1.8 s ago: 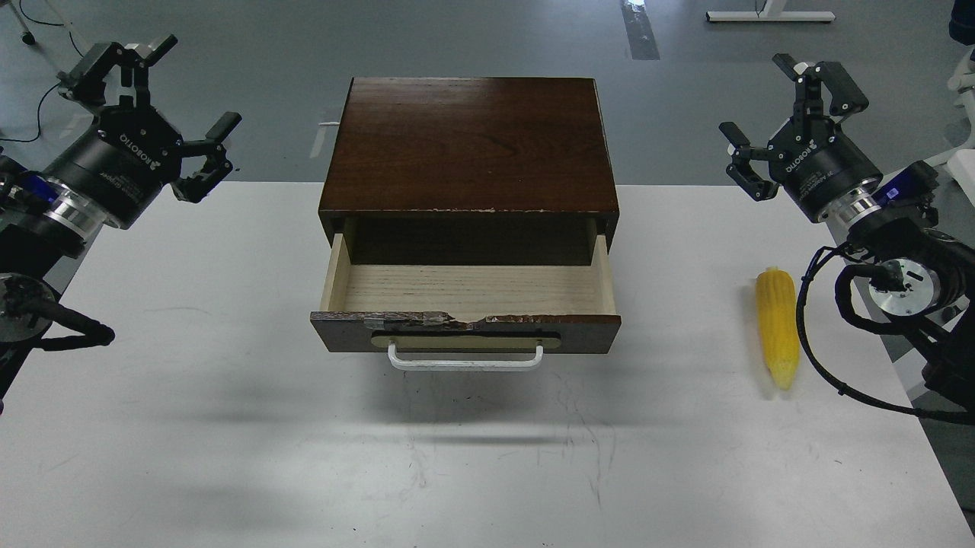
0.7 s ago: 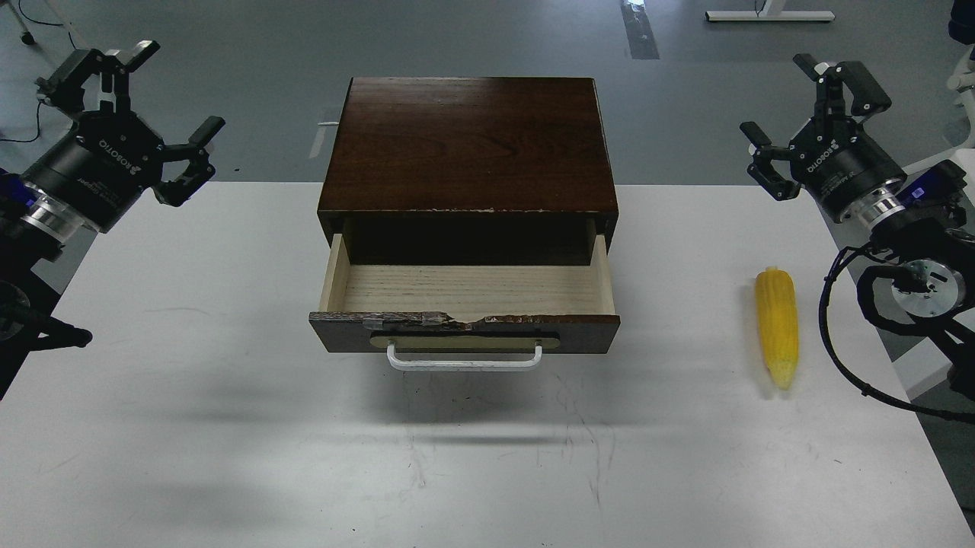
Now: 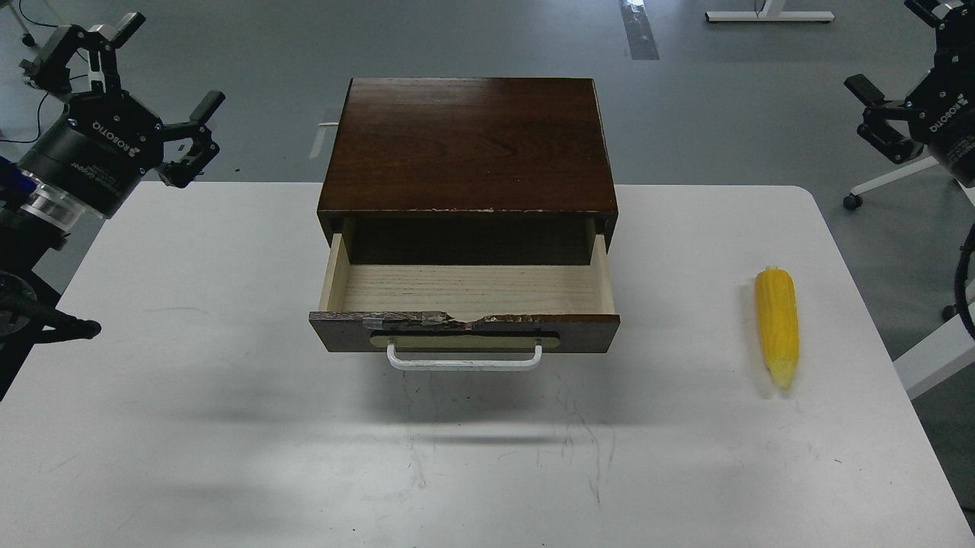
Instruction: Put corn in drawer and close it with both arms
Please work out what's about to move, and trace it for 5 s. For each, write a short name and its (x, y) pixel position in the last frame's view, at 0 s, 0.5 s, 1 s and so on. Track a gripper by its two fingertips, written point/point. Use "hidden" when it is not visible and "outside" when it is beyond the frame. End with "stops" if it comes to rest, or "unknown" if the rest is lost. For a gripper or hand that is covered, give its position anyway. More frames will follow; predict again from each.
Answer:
yellow corn cob: (777, 326) (777, 326) (777, 326) (776, 325) (758, 294) (657, 176) (550, 67) (484, 118) (439, 177) (448, 225) (462, 251)
robot's left gripper: (127, 6)/(207, 79) (132, 5)/(212, 78) (144, 7)/(222, 80) (155, 12)/(233, 83) (153, 12)/(230, 83) outside/(218, 72) stops
robot's right gripper: outside/(863, 75) (836, 209)/(864, 244) (798, 295)/(842, 312) (754, 324)/(785, 333) (759, 319)/(764, 320) (711, 142)/(716, 142) (557, 89)/(563, 86) (492, 121)/(498, 116) (454, 193)/(458, 188) (488, 255)/(491, 243) (479, 285)/(493, 240)

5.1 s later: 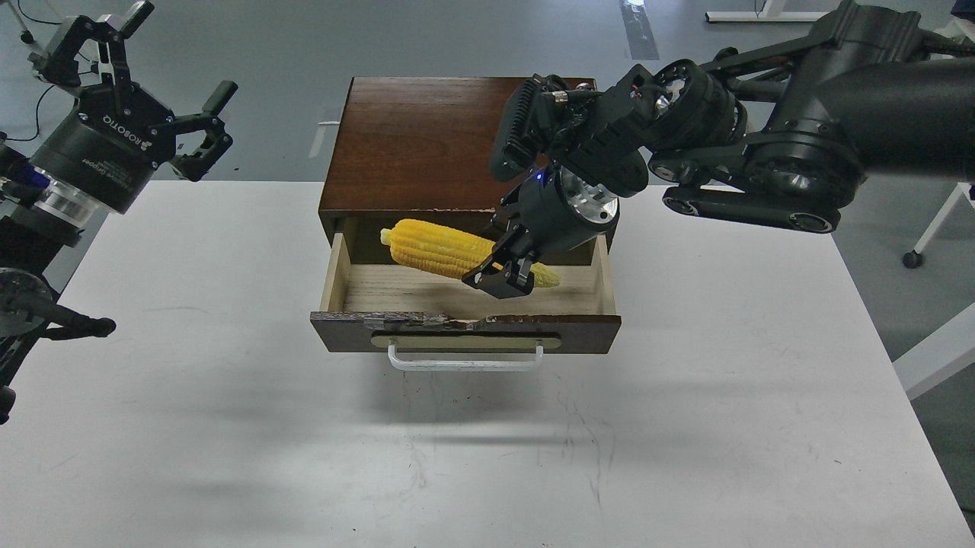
yellow corn cob: (463, 254) (496, 296) stops
robot's left gripper: outside/(219, 69) outside/(203, 61) outside/(178, 11) (381, 73)/(381, 73) (480, 303)/(480, 303) (525, 428)/(525, 428) (492, 443)/(492, 443) (459, 408)/(459, 408) (458, 389)/(458, 389) (452, 373)/(452, 373) (450, 364)/(450, 364)
robot's right gripper: (478, 288)/(494, 236) (445, 197)/(484, 148) outside/(654, 56) (738, 114)/(726, 170) (745, 125)/(734, 180) (752, 131)/(741, 185) (755, 132)/(744, 186) (754, 135)/(743, 189) (753, 141)/(742, 195) stops

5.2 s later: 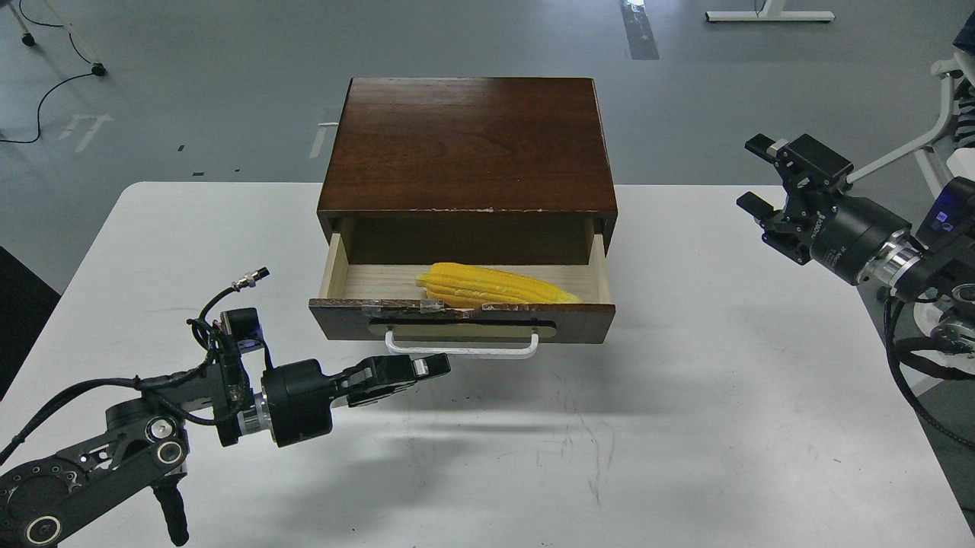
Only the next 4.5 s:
yellow corn cob: (494, 288) (495, 268) (497, 254) (497, 245) (497, 236) (497, 228) hidden hidden hidden hidden
wooden drawer with white handle: (463, 283) (463, 267) (465, 254) (465, 245) (465, 236) (466, 226) (466, 219) stops
robot's left gripper: (447, 351)/(447, 351) (440, 327)/(440, 327) (437, 314)/(437, 314) (435, 303)/(435, 303) (430, 293)/(430, 293) (432, 272)/(432, 272) (430, 264)/(430, 264) (426, 256)/(426, 256) (436, 308)/(432, 317) (211, 90)/(272, 152)
robot's right gripper: (754, 144)/(743, 198) (754, 150)/(744, 204) (755, 154)/(744, 208) (757, 154)/(746, 207) (758, 156)/(747, 209) (761, 162)/(749, 215) (765, 168)/(753, 221) (765, 172)/(752, 225) (768, 166)/(755, 219) (763, 144)/(742, 198)

